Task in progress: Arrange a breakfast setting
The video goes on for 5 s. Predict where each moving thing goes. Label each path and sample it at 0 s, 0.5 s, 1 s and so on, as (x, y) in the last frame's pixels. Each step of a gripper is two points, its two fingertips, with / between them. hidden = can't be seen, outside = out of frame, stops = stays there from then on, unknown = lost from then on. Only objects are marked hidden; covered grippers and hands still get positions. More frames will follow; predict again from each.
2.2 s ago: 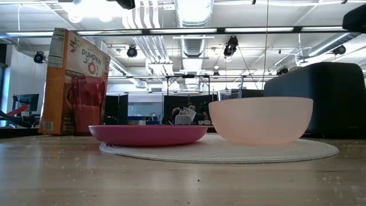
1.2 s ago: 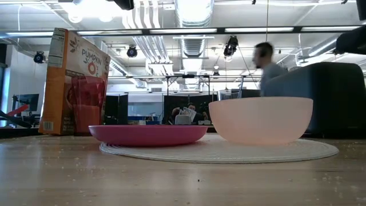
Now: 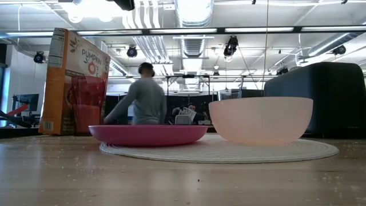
robot's left gripper: (128, 11)/(126, 11) (128, 11)/(127, 11) (131, 9)/(129, 9) (131, 10)/(129, 9) (130, 12)/(128, 12) (130, 12)/(128, 11) (129, 11)/(127, 11) (128, 10)/(126, 10) (125, 8)/(122, 7) (124, 6)/(122, 5) (101, 36)/(98, 36)

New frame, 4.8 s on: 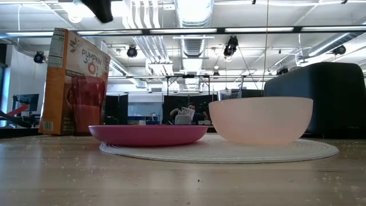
robot's left gripper: (108, 22)/(105, 22) (93, 1)/outside outside outside outside outside outside outside (76, 27)/(76, 26) (79, 51)/(79, 50) (85, 69)/(86, 69)
robot's right gripper: outside (360, 1)/(352, 14) (359, 20)/(352, 29) (326, 15)/(323, 21) (310, 10)/(310, 17) outside/(309, 11) (310, 0)/(298, 14) (296, 28)/(291, 39) (294, 26)/(291, 35) stops

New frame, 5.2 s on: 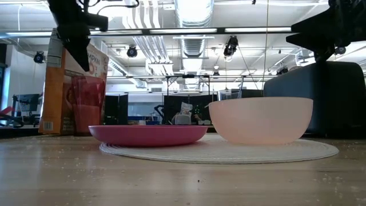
pink translucent cup: (89, 105) (89, 105) (89, 105) (90, 105) (102, 101) (126, 96) (149, 98) (172, 100) (177, 98) stops
robot's left gripper: (88, 71)/(88, 72) (89, 73)/(89, 73) (93, 79)/(93, 79) (94, 87)/(94, 87) (101, 83)/(101, 83) (135, 74)/(135, 74) (160, 75)/(160, 75) (166, 80)/(166, 80) (170, 78)/(170, 78) (170, 78)/(170, 78) (176, 75)/(174, 75)

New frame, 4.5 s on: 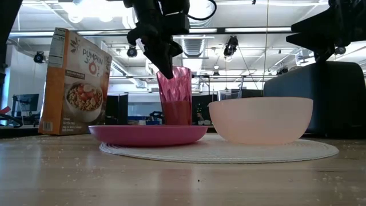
robot's left gripper: (170, 78)/(170, 78) (176, 75)/(174, 75) (176, 62)/(173, 62) (155, 42)/(155, 40) (104, 45)/(109, 45) (79, 57)/(93, 59) (59, 68)/(77, 71) (41, 76)/(60, 77) (44, 78)/(62, 80) (56, 81)/(73, 83) (69, 90)/(84, 91)

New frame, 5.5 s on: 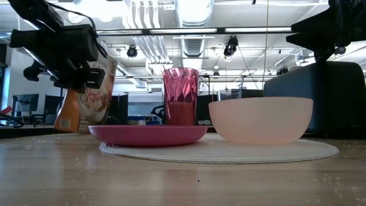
orange Pumpkin O's cereal box: (88, 85) (111, 52) (124, 31) (126, 16) (126, 5) (133, 1) (138, 5) (144, 5) (158, 0) (186, 0) (199, 0)
robot's left gripper: (83, 91)/(84, 91) (104, 60)/(104, 60) (118, 27)/(118, 27) (105, 3)/(105, 3) outside outside outside outside outside outside outside

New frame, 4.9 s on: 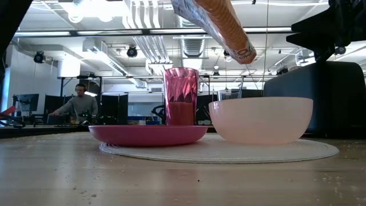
orange Pumpkin O's cereal box: (197, 0) (206, 0) (217, 0) (229, 0) (234, 0) (242, 0) (244, 0) (244, 0) (245, 0) stops

